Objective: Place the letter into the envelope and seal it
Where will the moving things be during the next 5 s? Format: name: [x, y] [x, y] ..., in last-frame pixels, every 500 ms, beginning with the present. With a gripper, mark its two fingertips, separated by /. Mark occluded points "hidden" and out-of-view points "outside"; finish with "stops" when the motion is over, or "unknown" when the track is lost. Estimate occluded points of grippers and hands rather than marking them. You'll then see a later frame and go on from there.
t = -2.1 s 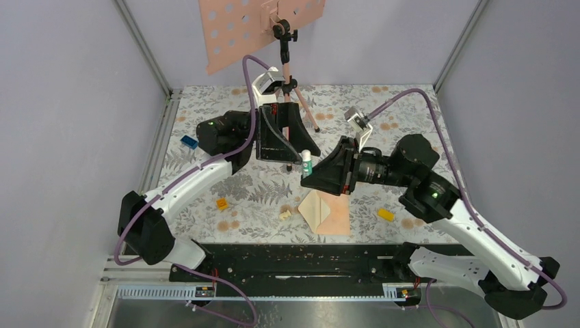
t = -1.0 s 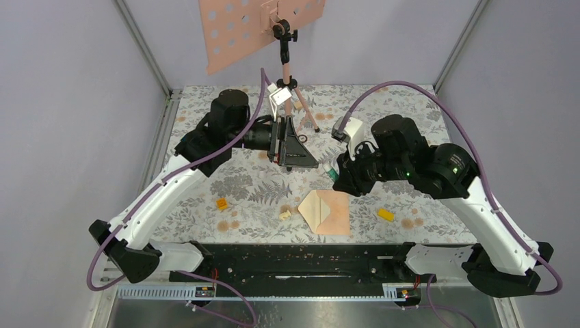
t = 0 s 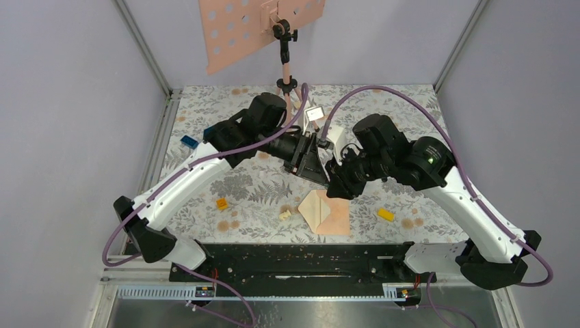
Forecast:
green and white glue stick: hidden hidden [327, 186] [325, 181] [324, 172] [325, 154] [325, 151] stops
robot's left gripper: [324, 180]/[329, 182] [326, 183]/[329, 184] [325, 182]/[327, 183] [323, 179]/[325, 179] [318, 171]/[320, 172] [317, 150]/[317, 151] [319, 148]/[319, 149] [319, 148]/[319, 149] [316, 148]/[317, 149] stops
robot's right gripper: [328, 193]/[330, 189] [329, 194]/[331, 190] [329, 195]/[332, 191] [329, 204]/[342, 182] [339, 178]/[360, 165] [329, 162]/[333, 157] [323, 155]/[323, 150] stops

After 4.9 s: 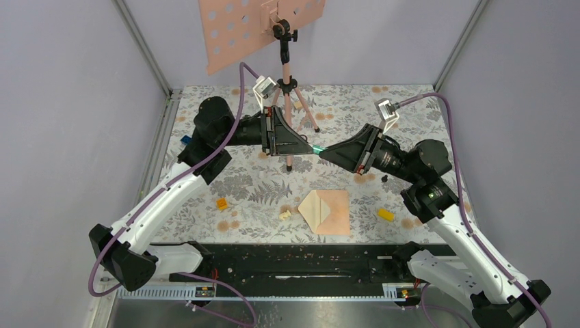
green and white glue stick: [321, 150] [321, 150] [321, 150] [321, 150] [319, 148] [318, 147] [350, 172] hidden hidden hidden hidden
robot's left gripper: [314, 147]/[313, 148] [314, 149]/[314, 150] [316, 151]/[316, 151] [316, 151]/[316, 151] [316, 151]/[316, 151] [316, 150]/[316, 151] [297, 155]/[307, 154] [304, 196]/[314, 194] [307, 204]/[317, 202] [325, 192]/[335, 192] [328, 177]/[338, 177]
robot's right gripper: [320, 152]/[320, 150] [320, 151]/[320, 150] [319, 151]/[319, 150] [317, 153]/[317, 150] [317, 150]/[317, 149] [316, 149]/[316, 148] [347, 171]/[351, 171] [347, 200]/[352, 200] [344, 202]/[349, 201] [357, 198]/[362, 198] [360, 203]/[366, 204]

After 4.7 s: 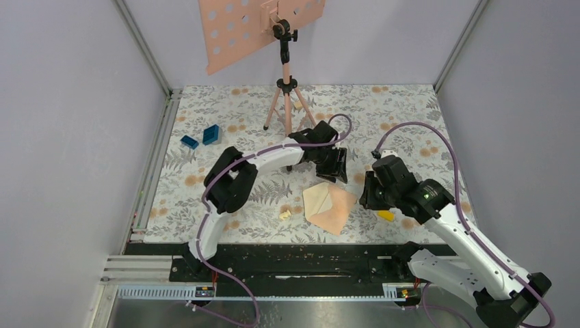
peach envelope: [329, 207] [329, 207] [331, 207] [342, 201] stops
robot's left gripper: [336, 181]/[346, 181] [299, 195]/[318, 195] [307, 201]/[319, 201] [331, 177]/[344, 177] [320, 198]/[328, 197] [328, 197]/[332, 197] stops
robot's right gripper: [361, 201]/[367, 201] [356, 202]/[361, 202] [354, 201]/[359, 202] [357, 202]/[362, 202] [352, 206]/[357, 206] [347, 206]/[352, 206] [345, 206]/[349, 206] [342, 204]/[347, 204] [344, 202]/[349, 203] [349, 204]/[354, 204] [339, 205]/[344, 205]

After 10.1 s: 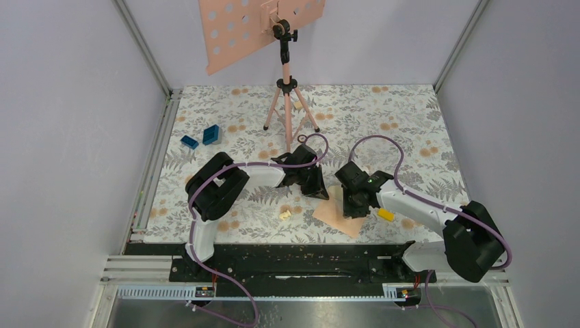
green and white glue stick: [350, 216] [339, 210] [348, 215] [352, 215] hidden [369, 178] [370, 179] [374, 175] [378, 180] [384, 175] hidden
robot's left gripper: [328, 198]/[328, 198] [328, 198]/[328, 198] [328, 198]/[328, 198] [324, 200]/[324, 200] [318, 194]/[321, 193] [315, 186]/[319, 186] [314, 188]/[318, 188] stops
robot's right gripper: [347, 216]/[352, 216] [337, 211]/[342, 211] [344, 217]/[349, 217] [352, 201]/[357, 202] [356, 186]/[361, 187] [359, 181]/[362, 184] [370, 176]/[370, 180] [374, 171]/[373, 175] [379, 177]/[378, 180] stops

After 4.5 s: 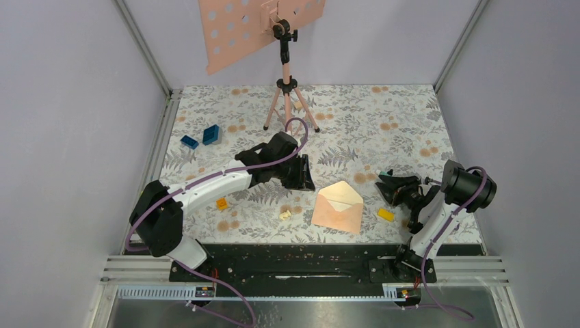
robot's left gripper: [310, 189]/[315, 189] [309, 189]/[314, 189] [311, 193]/[316, 193] [313, 221]/[317, 220] [312, 223]/[317, 222] [309, 210]/[313, 210] [313, 201]/[317, 201] stops
robot's right gripper: [380, 175]/[378, 182] [379, 176]/[377, 183] [379, 165]/[382, 174] [352, 192]/[365, 198] [345, 183]/[361, 188] [346, 191]/[354, 194] [350, 197]/[354, 198] [349, 199]/[350, 200] [336, 201]/[344, 203] [332, 205]/[338, 208] [335, 208]/[336, 209]

